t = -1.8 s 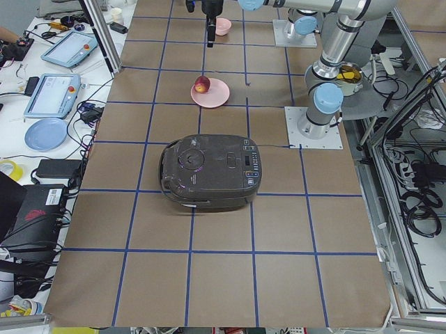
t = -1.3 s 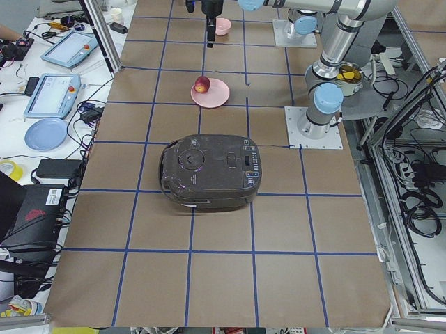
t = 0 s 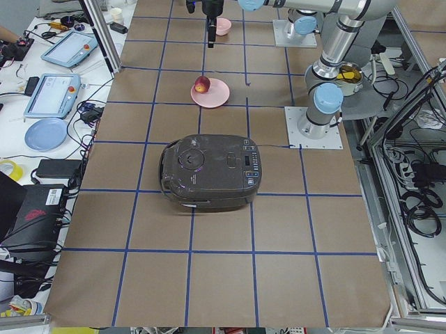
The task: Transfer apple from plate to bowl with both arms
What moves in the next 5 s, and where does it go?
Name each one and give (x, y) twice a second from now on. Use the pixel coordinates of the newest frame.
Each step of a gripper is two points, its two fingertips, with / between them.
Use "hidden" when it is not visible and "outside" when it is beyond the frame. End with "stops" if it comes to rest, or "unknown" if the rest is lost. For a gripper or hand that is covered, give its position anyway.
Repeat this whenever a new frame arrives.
left gripper: (211, 48)/(211, 43) (211, 49)/(211, 44) (210, 49)/(210, 44) (206, 51)/(206, 46) (200, 59)/(201, 54) (200, 74)/(201, 68) (199, 87)/(200, 81) (200, 88)/(200, 82) (199, 89)/(200, 82) (196, 88)/(197, 81) (194, 86)/(195, 79)
right gripper: outside outside outside outside outside outside (222, 22)/(222, 18) (222, 23)/(222, 20) (222, 25)/(222, 22) (220, 27)/(220, 24) (221, 34)/(221, 31)

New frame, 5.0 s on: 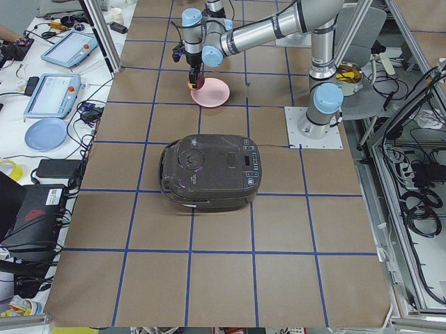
red apple: (197, 81) (197, 73) (198, 64) (210, 52) (220, 41) (222, 44) (223, 47) (226, 49) (228, 50) (230, 51) (224, 50)
left gripper: (194, 86)/(194, 79) (195, 78)/(195, 71) (196, 69)/(197, 63) (210, 57)/(210, 50) (222, 45)/(222, 39) (224, 47)/(224, 41) (226, 49)/(226, 44) (224, 48)/(224, 43) (223, 47)/(223, 42) (220, 45)/(221, 40) (207, 48)/(207, 43)
right gripper: (221, 35)/(221, 31) (222, 40)/(222, 37) (224, 46)/(224, 42) outside outside outside outside outside outside outside outside

